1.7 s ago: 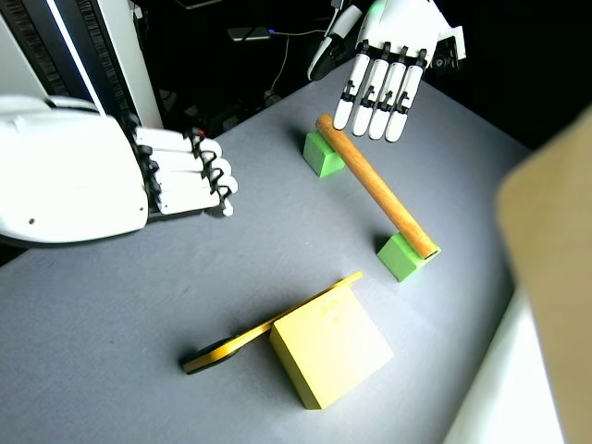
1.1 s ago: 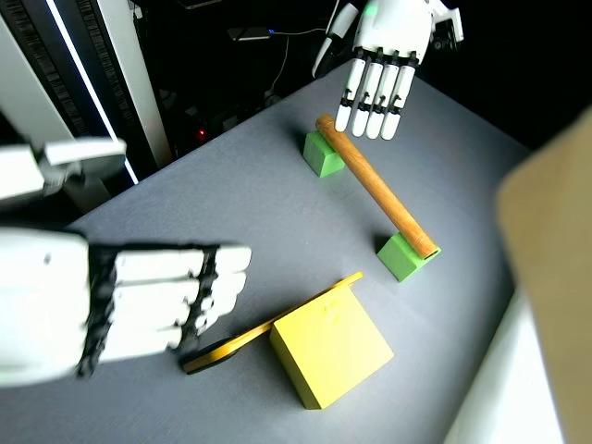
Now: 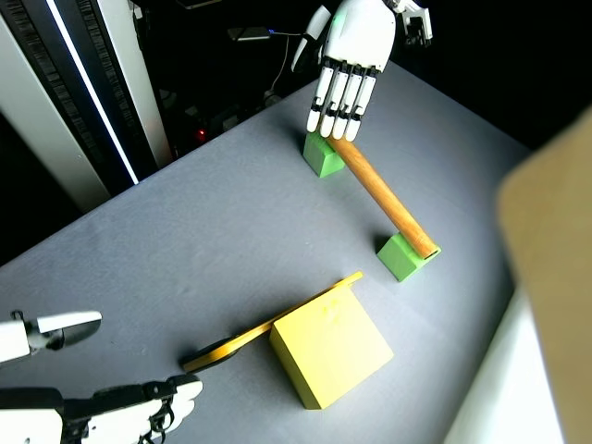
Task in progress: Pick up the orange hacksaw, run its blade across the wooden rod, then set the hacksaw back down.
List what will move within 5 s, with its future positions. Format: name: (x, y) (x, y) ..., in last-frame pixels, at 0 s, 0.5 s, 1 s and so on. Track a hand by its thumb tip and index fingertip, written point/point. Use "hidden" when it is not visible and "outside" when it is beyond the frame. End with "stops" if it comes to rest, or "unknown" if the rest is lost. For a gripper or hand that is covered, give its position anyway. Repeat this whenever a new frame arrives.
orange hacksaw with black handle: (265, 327) (265, 327) (265, 327) (265, 327) (265, 327) (265, 327) (265, 327) (256, 312) (255, 308) (238, 256) (277, 280)
left white five-fingered robot hand: (101, 318)/(201, 384) (134, 334)/(221, 397) (169, 324)/(249, 383) (209, 305)/(282, 364) (228, 315)/(296, 373) (234, 314)/(299, 373) (234, 310)/(298, 372) (226, 322)/(242, 331) (223, 316)/(239, 327) (224, 249)/(248, 239) (258, 269)/(284, 258)
right white five-fingered robot hand: (294, 70)/(312, 130) (303, 80)/(323, 137) (307, 82)/(328, 140) (312, 83)/(336, 140) (308, 81)/(331, 139) (307, 83)/(329, 142) (306, 84)/(329, 142) (307, 85)/(331, 143) stops

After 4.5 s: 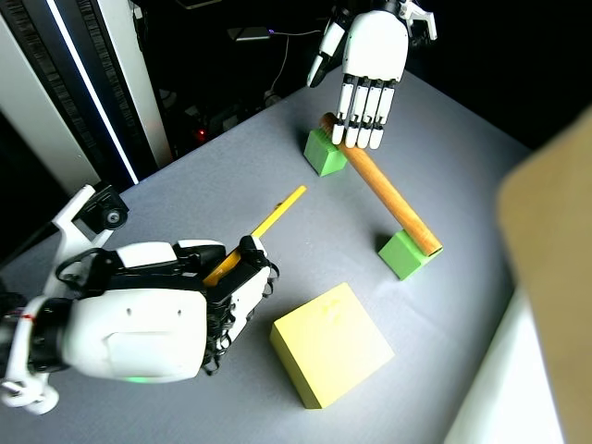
orange hacksaw with black handle: (238, 256) (277, 280) (336, 252) (366, 216) (374, 211) (374, 209) (374, 208) (386, 212) (393, 210) (396, 204) (375, 214)
left white five-fingered robot hand: (224, 249)/(248, 239) (258, 269)/(284, 258) (325, 228)/(353, 217) (358, 190)/(390, 182) (368, 184)/(400, 178) (366, 188)/(394, 183) (360, 193)/(387, 193) (367, 195)/(399, 200) (373, 193)/(406, 201) (374, 189)/(406, 197) (352, 199)/(384, 207)

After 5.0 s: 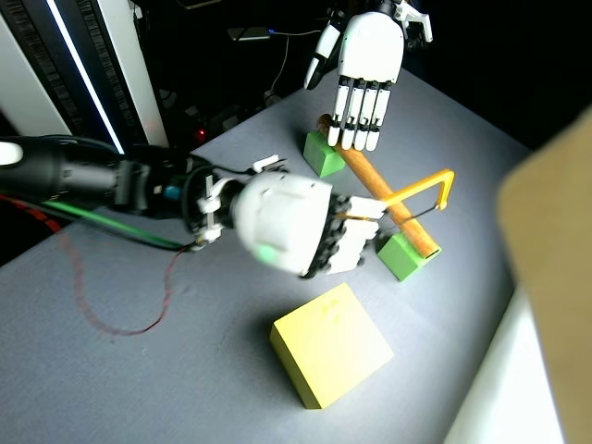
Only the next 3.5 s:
orange hacksaw with black handle: (375, 214) (326, 232) (254, 262) (231, 263) (231, 267) (252, 294) (257, 302) (257, 302)
left white five-fingered robot hand: (352, 199)/(384, 207) (302, 215)/(333, 223) (249, 241)/(270, 245) (214, 250)/(230, 258) (204, 251)/(228, 273) (219, 222)/(252, 317) (228, 108)/(321, 149) (215, 109)/(252, 128)
right white five-fingered robot hand: (307, 88)/(332, 144) (306, 89)/(332, 144) (306, 89)/(332, 144) (306, 89)/(332, 144) (306, 89)/(332, 145) (311, 95)/(337, 151) (310, 88)/(336, 143) (305, 82)/(310, 103)

